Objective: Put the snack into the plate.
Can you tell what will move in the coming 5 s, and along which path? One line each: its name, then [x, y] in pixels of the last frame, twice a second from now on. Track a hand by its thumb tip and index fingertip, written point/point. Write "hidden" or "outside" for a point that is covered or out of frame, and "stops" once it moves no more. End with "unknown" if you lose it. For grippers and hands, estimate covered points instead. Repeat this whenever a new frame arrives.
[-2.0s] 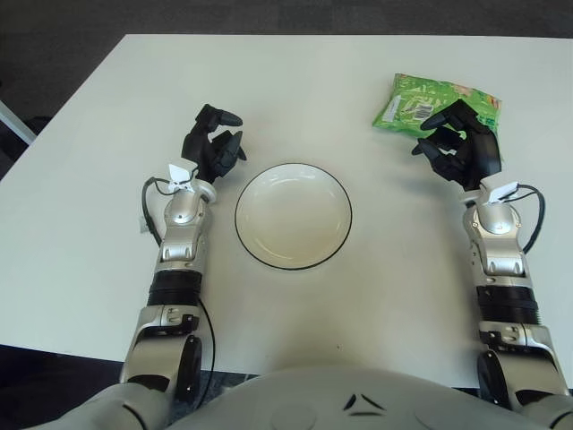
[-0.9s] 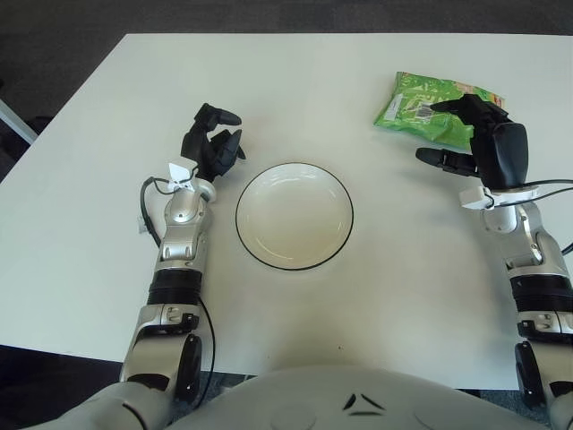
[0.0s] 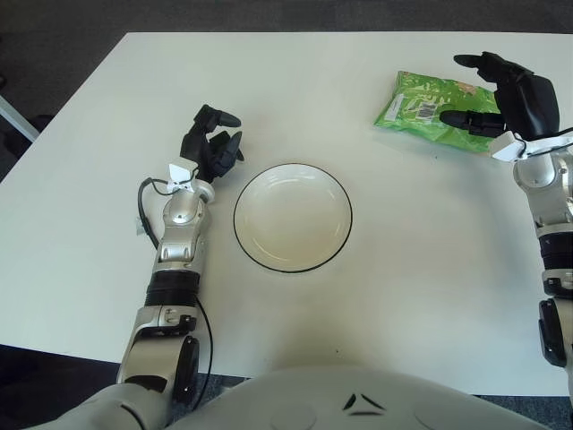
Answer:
green snack bag: [443, 110] [443, 110] [443, 110] [446, 107] [450, 103] [451, 101] [458, 101] [462, 101] [461, 101] [440, 99] [420, 97]
right robot hand: [440, 116]/[454, 59] [435, 119]/[446, 63] [434, 123]/[439, 75] [431, 128]/[435, 85] [431, 124]/[440, 81] [429, 125]/[443, 79] [432, 125]/[448, 86] [438, 125]/[453, 90] [440, 126]/[453, 91] [421, 126]/[431, 87] [403, 126]/[410, 83]

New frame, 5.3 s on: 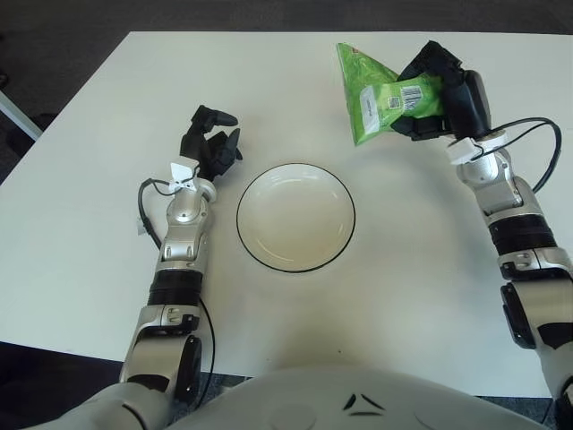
green snack bag: [407, 96] [366, 111] [327, 127] [303, 148] [292, 171] [312, 189] [322, 206] [324, 213] stops
right robot hand: [391, 125]/[397, 81] [362, 141]/[359, 98] [334, 157]/[324, 114] [322, 174]/[304, 132] [321, 195]/[295, 153] [345, 214]/[313, 174] [360, 221]/[305, 175] [368, 216]/[294, 163] [372, 207]/[293, 151] [393, 174]/[326, 104] [426, 131]/[377, 44]

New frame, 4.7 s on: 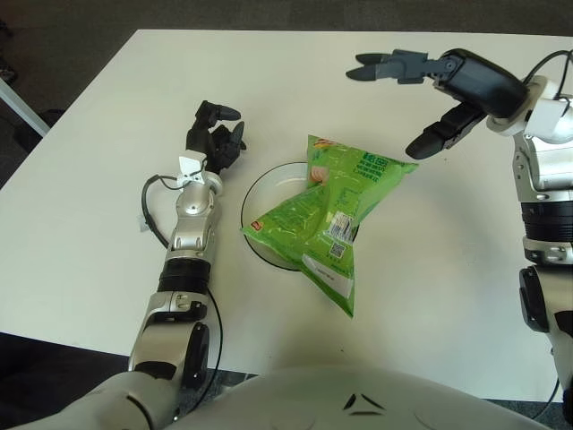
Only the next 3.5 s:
right robot hand: [407, 153]/[346, 74] [438, 116]/[397, 23] [438, 85]/[421, 16] [405, 68]/[420, 39] [403, 105]/[421, 83] [410, 112]/[441, 98] [411, 128]/[439, 107] [406, 138]/[427, 111]

